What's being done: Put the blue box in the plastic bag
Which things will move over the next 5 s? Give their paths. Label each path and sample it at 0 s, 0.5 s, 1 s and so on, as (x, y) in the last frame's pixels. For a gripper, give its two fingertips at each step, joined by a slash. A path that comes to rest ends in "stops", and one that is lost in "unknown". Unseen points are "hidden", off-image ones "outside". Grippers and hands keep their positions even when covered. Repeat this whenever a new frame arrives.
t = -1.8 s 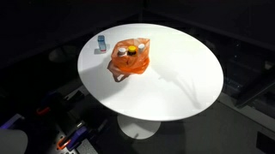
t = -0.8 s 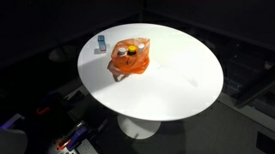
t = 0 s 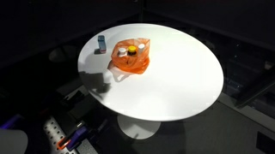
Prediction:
gripper: (135, 2)/(115, 0) (138, 10)/(120, 9) (138, 11)/(120, 9) (131, 15)/(114, 14) (126, 21)/(110, 21) (120, 28)/(106, 28) (112, 30)/(98, 30) (112, 33)/(98, 34) (111, 33)/(97, 34) (108, 36)/(94, 36) (108, 39)/(94, 40)

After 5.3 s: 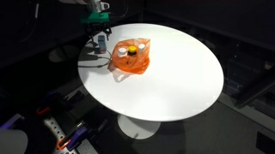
blue box: (102, 44) (102, 43) (102, 38) (105, 33) (111, 33) (114, 32) (114, 33) (114, 34) (118, 35) (120, 37) (123, 39)
gripper: (108, 40)/(94, 41) (106, 42)/(99, 42) (105, 36)/(99, 37) (109, 31)/(102, 32) (117, 31)/(109, 31) (120, 32)/(113, 29) (119, 33)/(113, 31) (119, 34)/(113, 30) (123, 36)/(119, 32) (126, 40)/(122, 35) (129, 39)/(125, 34)

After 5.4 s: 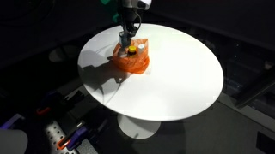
blue box: (125, 41) (126, 44) (126, 46) (127, 45) (126, 44) (125, 44) (125, 44) (125, 45) (125, 46) (126, 48) (128, 50)
gripper: (129, 41)/(126, 37) (129, 45)/(126, 41) (130, 47)/(127, 43) (131, 46)/(128, 42) (129, 44)/(126, 41) (128, 44)/(125, 41) (128, 46)/(125, 42) (128, 45)/(125, 41) (129, 46)/(126, 42) (130, 49)/(127, 45) (130, 50)/(127, 46)

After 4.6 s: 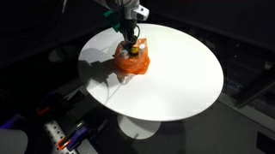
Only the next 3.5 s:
gripper: (130, 49)/(127, 45) (131, 50)/(128, 46) (132, 51)/(127, 45) (132, 49)/(126, 41) (132, 43)/(124, 35) (130, 36)/(122, 27) (118, 27)/(109, 18) (104, 11)/(97, 2)

